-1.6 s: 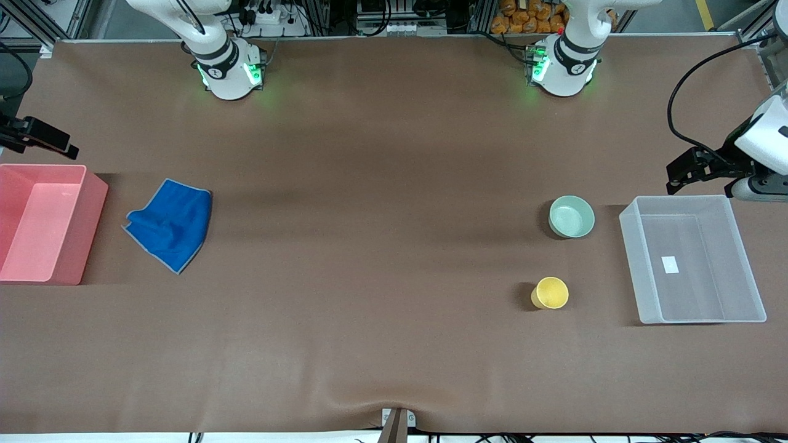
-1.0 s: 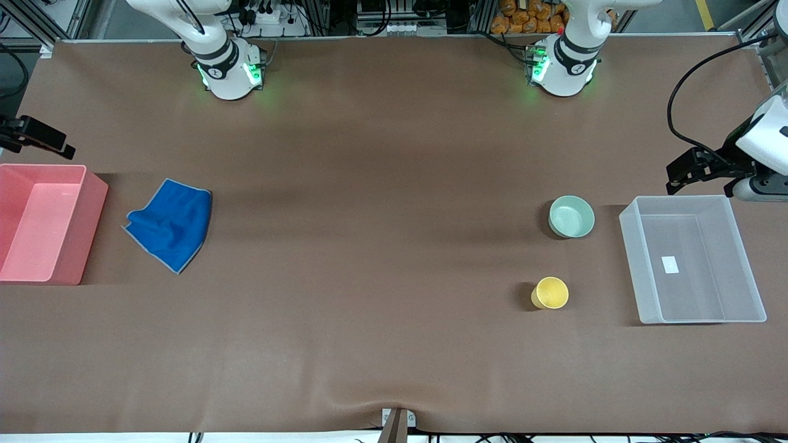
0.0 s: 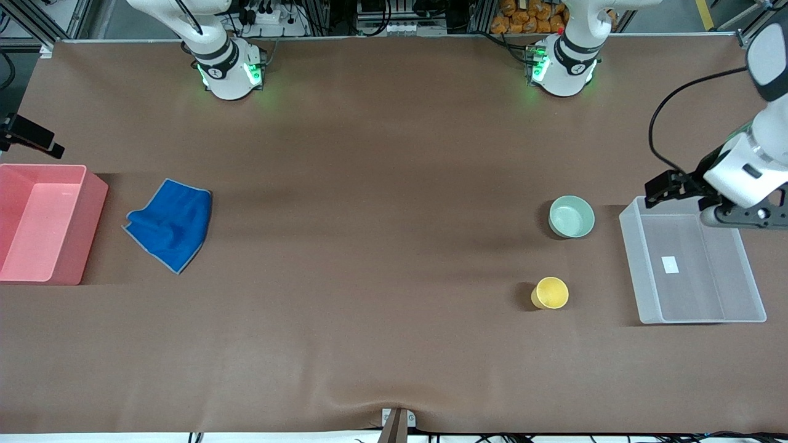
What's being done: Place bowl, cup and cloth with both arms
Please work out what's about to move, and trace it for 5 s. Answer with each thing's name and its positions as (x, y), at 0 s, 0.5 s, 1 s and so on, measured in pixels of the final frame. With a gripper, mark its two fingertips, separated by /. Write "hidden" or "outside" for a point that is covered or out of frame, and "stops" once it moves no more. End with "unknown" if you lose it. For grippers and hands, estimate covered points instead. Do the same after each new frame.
yellow cup: (550, 293) (550, 293) (550, 293) (550, 293) (550, 293) (553, 294) (557, 297) (601, 288) (646, 280) (683, 272) (688, 274)
robot's left gripper: (649, 204)/(697, 206) (614, 234)/(658, 237) (579, 270)/(618, 271) (569, 289)/(605, 286) (557, 292)/(591, 289) (560, 292)/(579, 290) (570, 295)/(572, 295) (600, 296)/(601, 296) (660, 282)/(661, 282) (718, 270)/(720, 270) (704, 280)/(705, 280)
robot's right gripper: (11, 147)/(60, 153) (8, 146)/(57, 153) (6, 146)/(56, 153) (7, 146)/(56, 153) (43, 163)/(88, 168) (64, 172)/(108, 176) (87, 181)/(131, 182) (89, 185)/(133, 185) (89, 186)/(133, 186) (92, 187)/(134, 188) (99, 194)/(139, 197)

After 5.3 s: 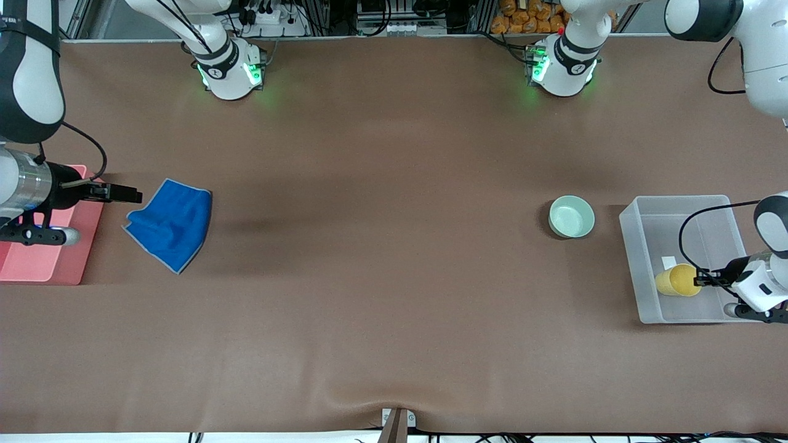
robot's left gripper: (696, 283)/(697, 283) (691, 289)/(692, 289) (687, 292)/(696, 293) (690, 287)/(713, 291) (677, 269)/(699, 272) (625, 253)/(648, 254) (594, 246)/(615, 247) (580, 236)/(601, 236) (576, 224)/(597, 224) (576, 221)/(595, 221) (585, 221)/(587, 221)
robot's right gripper: (99, 195)/(139, 197) (99, 195)/(139, 197) (99, 196)/(139, 199) (105, 213)/(139, 220) (83, 212)/(114, 219) (95, 212)/(124, 220) (111, 207)/(139, 215) (117, 205)/(143, 213) (121, 209)/(147, 217) (124, 211)/(149, 220) (136, 214)/(147, 218)

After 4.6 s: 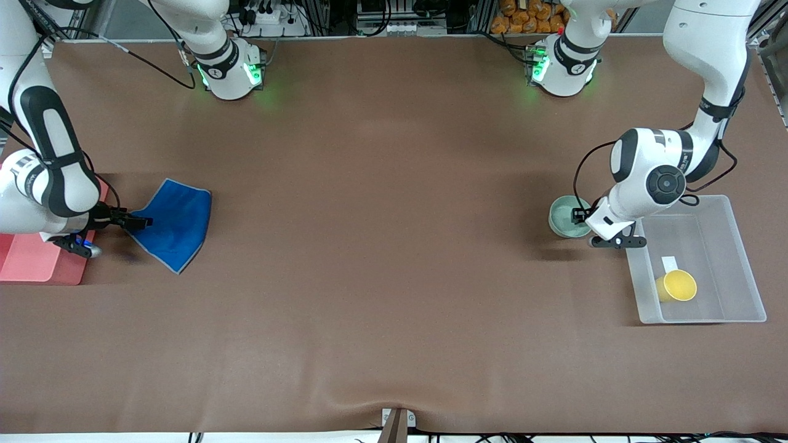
pale green bowl: (571, 217) (584, 224) (597, 231) (636, 228) (681, 224) (688, 234) (686, 238) (675, 240) stops
blue cloth: (171, 224) (171, 224) (170, 224) (170, 224) (169, 225) (166, 228) (133, 225) (58, 208) (15, 190) (34, 203) (41, 208)
robot's left gripper: (576, 221)/(595, 221) (586, 222)/(588, 222) (612, 230)/(613, 229) (663, 229)/(665, 229) (705, 224)/(706, 224) (714, 236)/(716, 236) (709, 239)/(710, 239) (694, 240)/(696, 240) (687, 243)/(701, 243) (696, 249)/(717, 251) (701, 251)/(740, 257)
robot's right gripper: (125, 211)/(149, 220) (139, 215)/(146, 218) (143, 216)/(143, 217) (143, 217)/(144, 217) (144, 217)/(144, 217) (140, 220)/(141, 220) (108, 219)/(108, 219) outside outside outside (7, 192)/(57, 196)

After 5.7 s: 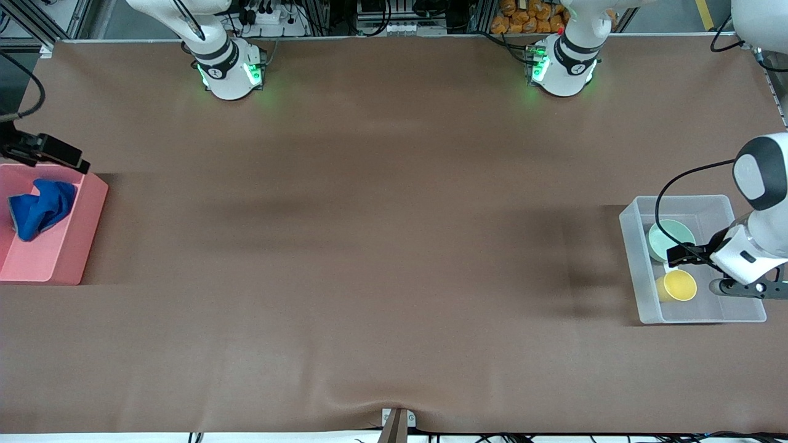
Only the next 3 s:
robot's left gripper: (672, 264)/(715, 266) (671, 250)/(717, 252) (697, 212)/(747, 213) (700, 188)/(753, 190) (702, 186)/(755, 188) (708, 185)/(761, 184) (707, 185)/(760, 184)
robot's right gripper: (38, 161)/(85, 168) (24, 143)/(74, 148) stops

